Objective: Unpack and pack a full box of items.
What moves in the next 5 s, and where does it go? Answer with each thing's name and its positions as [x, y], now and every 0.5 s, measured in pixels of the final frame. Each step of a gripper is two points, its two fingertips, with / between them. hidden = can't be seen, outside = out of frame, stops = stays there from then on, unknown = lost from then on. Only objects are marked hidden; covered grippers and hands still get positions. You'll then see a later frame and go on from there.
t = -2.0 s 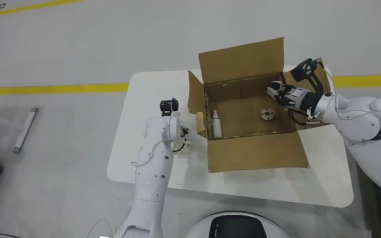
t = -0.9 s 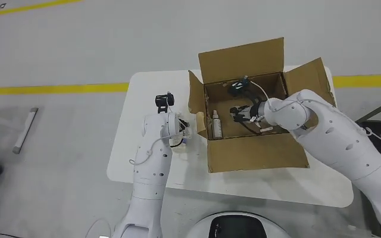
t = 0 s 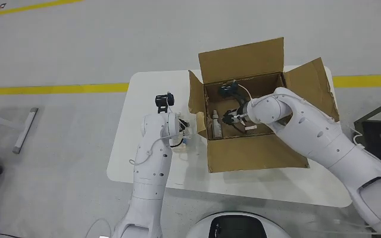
small white spray bottle: [217, 124] [217, 124] [216, 125] [218, 124] [221, 118] [232, 106] [266, 101] [311, 111] [356, 121] [336, 142] [323, 148]
right gripper: [223, 121]/[227, 112] [215, 123]/[219, 116] [213, 124]/[219, 119] [214, 123]/[220, 119] [217, 116]/[223, 112] [229, 106]/[234, 101] [263, 101]/[269, 95] [308, 111]/[313, 105] [353, 121]/[358, 115] [331, 142]/[335, 137] [325, 130]/[329, 124]

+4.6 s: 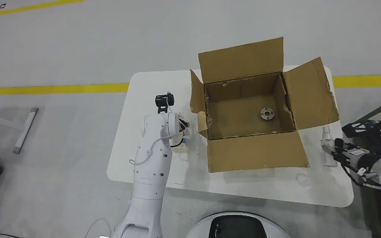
small white spray bottle: [329, 147] [321, 149] [314, 150] [308, 152] hidden hidden hidden hidden hidden hidden hidden
right gripper: [323, 147]/[327, 142] [325, 126]/[330, 120] [328, 104]/[333, 97] [324, 89]/[330, 81] [293, 99]/[300, 90] [264, 106]/[274, 91] [257, 110]/[266, 94] [257, 112]/[266, 97] [257, 118]/[268, 106] [257, 120]/[270, 110] [258, 120]/[271, 111]

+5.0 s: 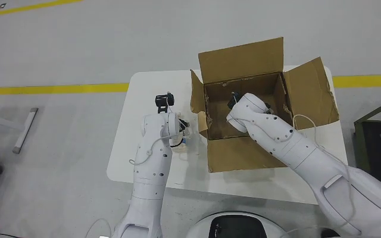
right gripper: [258, 120]/[271, 111] [259, 120]/[271, 111] [259, 120]/[272, 111] [256, 119]/[267, 111] [247, 117]/[258, 110] [239, 115]/[249, 108] [242, 116]/[253, 110] [241, 122]/[253, 115] [243, 120]/[255, 113] [247, 121]/[258, 113] [248, 120]/[258, 114]

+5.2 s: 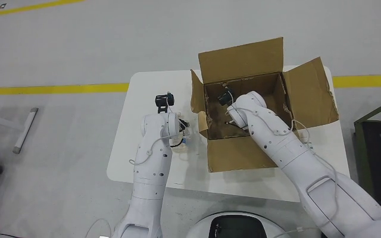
left gripper: [187, 128]/[176, 129] [187, 128]/[176, 129] [187, 128]/[176, 129] [187, 128]/[176, 129] [187, 128]/[176, 129] [186, 126]/[173, 127] [184, 121]/[168, 124] [182, 119]/[166, 122] stops
right gripper: [248, 120]/[257, 114] [246, 113]/[255, 107] [253, 105]/[262, 98] [253, 105]/[262, 98] [253, 105]/[262, 98] [251, 105]/[266, 95] [247, 106]/[270, 91] [245, 108]/[266, 92] [243, 109]/[264, 92] [244, 113]/[264, 97] [246, 119]/[266, 105]

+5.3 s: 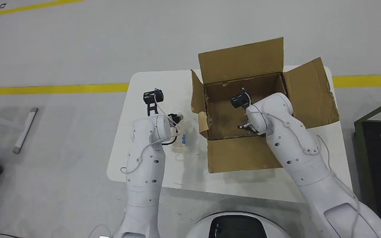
right gripper: [248, 123]/[268, 111] [249, 127]/[267, 116] [250, 130]/[266, 120] [250, 130]/[263, 121] [251, 128]/[262, 121] [250, 114]/[262, 107] [246, 116]/[260, 109] [249, 123]/[263, 116] [249, 125]/[262, 117] stops

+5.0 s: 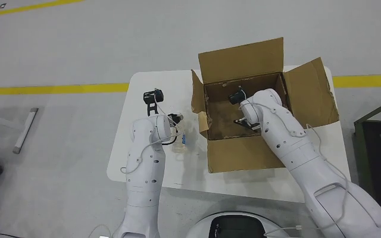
round metal flange: hidden hidden [251, 108] [251, 107] [254, 100] [283, 97] [325, 109] [349, 136] [346, 161] [337, 162] [330, 164]
right gripper: [249, 124]/[260, 117] [249, 123]/[260, 116] [247, 114]/[257, 108] [247, 110]/[257, 103] [251, 103]/[259, 96] [280, 100]/[288, 93] [322, 112]/[330, 104] [347, 139]/[354, 132] [345, 164]/[352, 157] [335, 166]/[342, 159] [325, 165]/[339, 159]

